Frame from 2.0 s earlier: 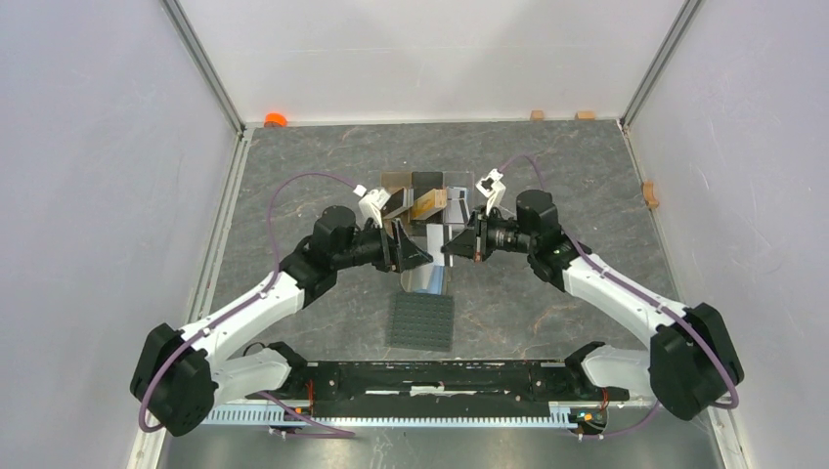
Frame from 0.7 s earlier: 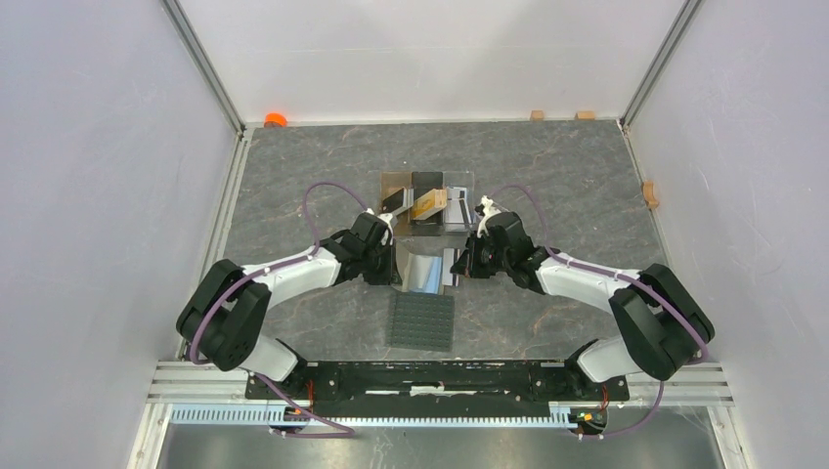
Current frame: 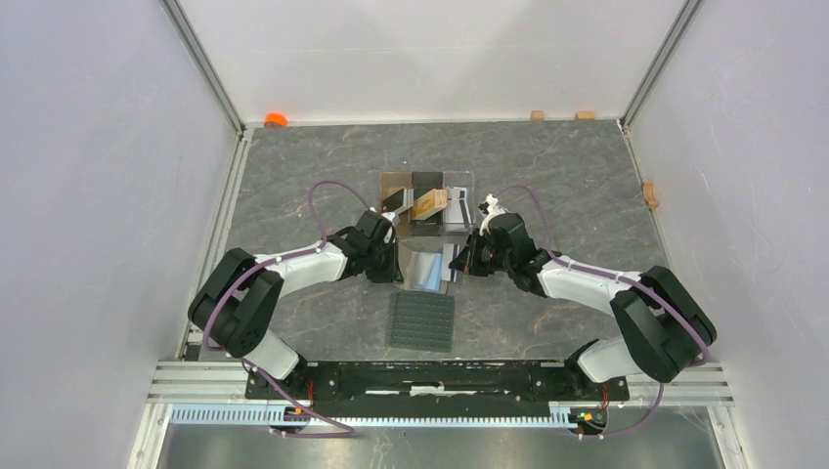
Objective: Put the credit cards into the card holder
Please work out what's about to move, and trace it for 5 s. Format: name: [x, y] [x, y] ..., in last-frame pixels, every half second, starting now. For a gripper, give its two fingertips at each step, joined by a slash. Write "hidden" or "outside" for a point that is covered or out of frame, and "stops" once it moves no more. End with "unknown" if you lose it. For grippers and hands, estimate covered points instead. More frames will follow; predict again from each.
silver card with black stripe: [449, 263] [453, 260] [454, 257] [455, 256] [453, 262] [439, 263] [429, 262] [430, 262] [431, 262] [432, 260] [433, 254]
robot's left gripper: [402, 280]/[402, 280] [403, 280]/[403, 280] [404, 280]/[404, 280] [404, 280]/[404, 280] [405, 279]/[405, 279] [409, 278]/[409, 278] [404, 279]/[412, 278] [395, 276]/[413, 275] [393, 271]/[411, 268] [402, 255]/[408, 253] [414, 260]/[414, 260]
robot's right gripper: [451, 265]/[451, 265] [454, 263]/[454, 263] [456, 259]/[456, 259] [456, 259]/[456, 259] [454, 265]/[454, 265] [442, 266]/[442, 266] [432, 264]/[432, 264] [431, 264]/[431, 264] [431, 265]/[431, 265] [440, 263]/[440, 263] [453, 243]/[453, 243]

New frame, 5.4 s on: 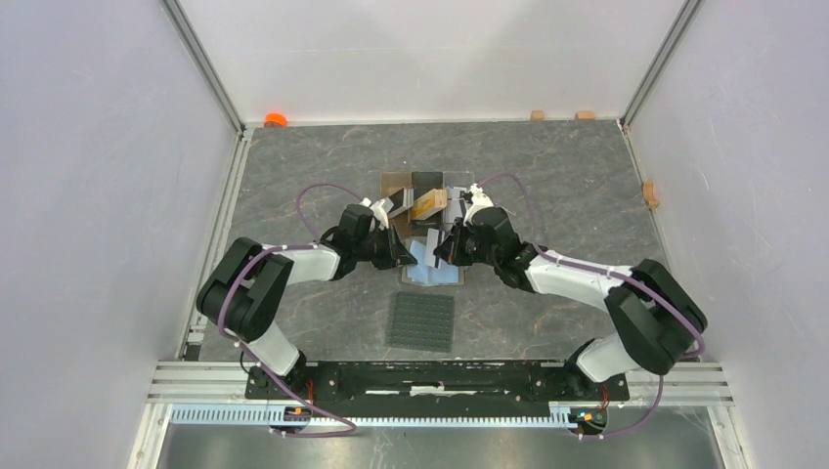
silver card with black stripe: [434, 249] [440, 263] [438, 266] [436, 266] [434, 266] stops
robot's left gripper: [416, 262]/[416, 262] [408, 266]/[415, 265] [401, 267]/[407, 266] [402, 267]/[405, 267] [406, 266]/[408, 265] [405, 261]/[414, 259] [398, 263]/[403, 263] [401, 263]/[403, 262] stops
robot's right gripper: [436, 250]/[436, 250] [443, 265]/[443, 265] [441, 267]/[441, 267] [439, 268]/[439, 268] [437, 268]/[437, 268] [437, 269]/[437, 269] [437, 270]/[437, 270] [436, 273]/[436, 273] [435, 273]/[435, 273] stops

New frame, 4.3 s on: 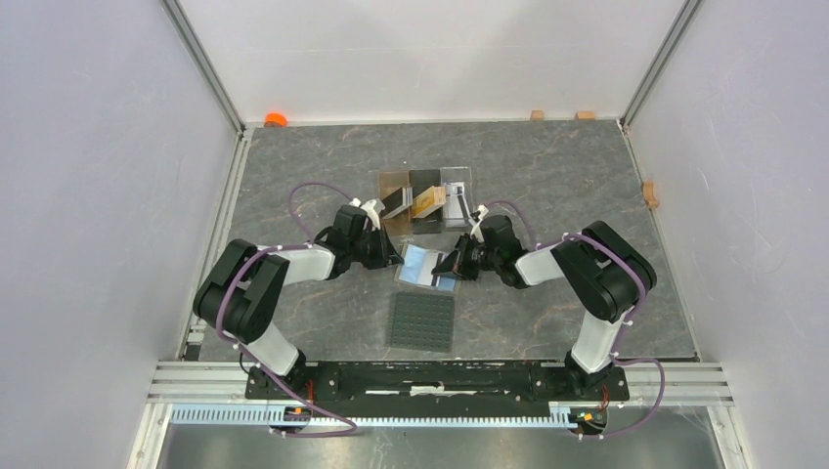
robot's left gripper: [403, 262]/[403, 262] [405, 262]/[405, 262] [409, 267]/[409, 267] [410, 267]/[410, 267] [411, 268]/[411, 268] [407, 269]/[412, 268] [377, 248]/[402, 240] [349, 221]/[380, 217] [344, 226]/[375, 223] stops
robot's right gripper: [434, 272]/[434, 272] [429, 270]/[430, 271] [438, 267]/[445, 268] [440, 269]/[449, 269] [430, 271]/[436, 271] [429, 263]/[440, 262] [433, 198]/[463, 190] [422, 196]/[452, 187] [430, 198]/[458, 193] [434, 192]/[461, 188] [437, 189]/[449, 187]

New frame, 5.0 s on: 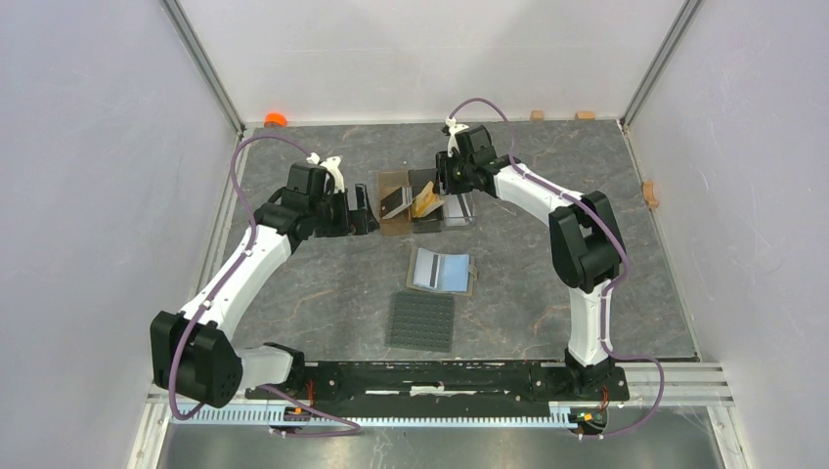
gold credit card: [426, 198] [427, 197] [429, 196] [425, 207] [424, 248] [424, 254] [429, 260] [434, 267] [436, 270] stops
robot's left gripper: [346, 229]/[377, 226] [347, 230]/[378, 227] [353, 231]/[382, 231] [381, 228]/[400, 234] [414, 250]/[420, 257] [420, 255]/[420, 255] [429, 268]/[429, 268] [434, 274]/[434, 274] stops
robot's right gripper: [438, 189]/[448, 187] [441, 185]/[441, 185] [434, 182]/[434, 182] [436, 201]/[436, 201] [435, 233]/[435, 233] [441, 239]/[456, 228] [467, 276]/[490, 269] [472, 273]/[484, 270] [483, 266]/[483, 266] [489, 269]/[489, 269] [489, 269]/[489, 269]

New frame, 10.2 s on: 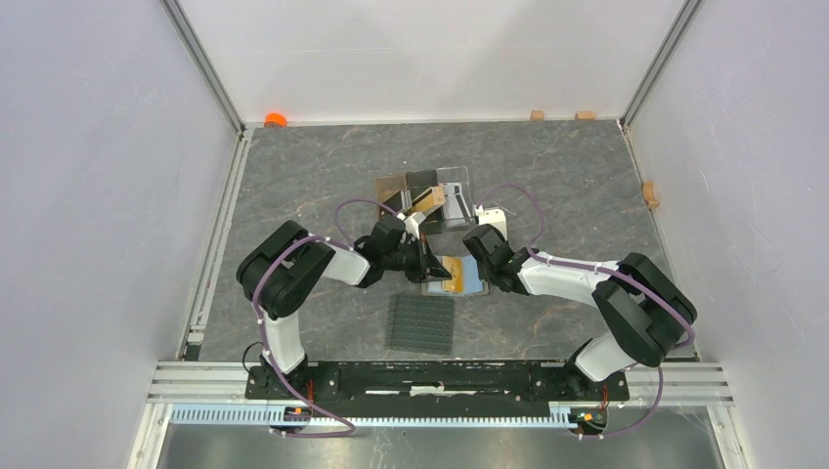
clear three-compartment card tray: [424, 202] [424, 203] [424, 203] [424, 203] [424, 203] [423, 202] [418, 191] [410, 179] stops
robot's right gripper: [490, 265]/[490, 265] [491, 264]/[491, 264] [491, 264]/[491, 264] [492, 263]/[492, 263] [478, 260]/[496, 255] [441, 245]/[455, 240] [417, 219]/[431, 214] [426, 205]/[448, 197] [472, 269]/[496, 262] [478, 269]/[493, 266] [481, 257]/[481, 257]

